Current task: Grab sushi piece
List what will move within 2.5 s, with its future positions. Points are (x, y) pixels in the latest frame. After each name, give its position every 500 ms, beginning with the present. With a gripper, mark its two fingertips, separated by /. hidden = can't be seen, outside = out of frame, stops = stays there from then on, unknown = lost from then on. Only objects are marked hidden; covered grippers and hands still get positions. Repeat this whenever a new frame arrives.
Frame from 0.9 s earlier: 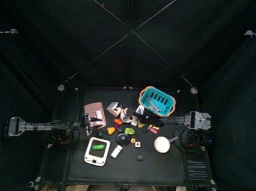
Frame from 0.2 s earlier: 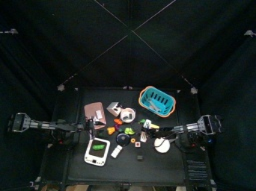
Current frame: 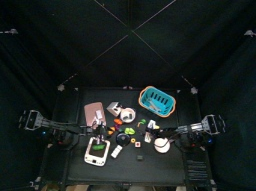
robot's left gripper: (110, 128)/(109, 136) (127, 140)/(126, 148) (135, 149)/(134, 157) (138, 155)/(137, 165) (139, 155)/(138, 164) (140, 154)/(139, 161)
robot's right gripper: (138, 134)/(140, 126) (144, 132)/(147, 124) (148, 133)/(151, 126) stops

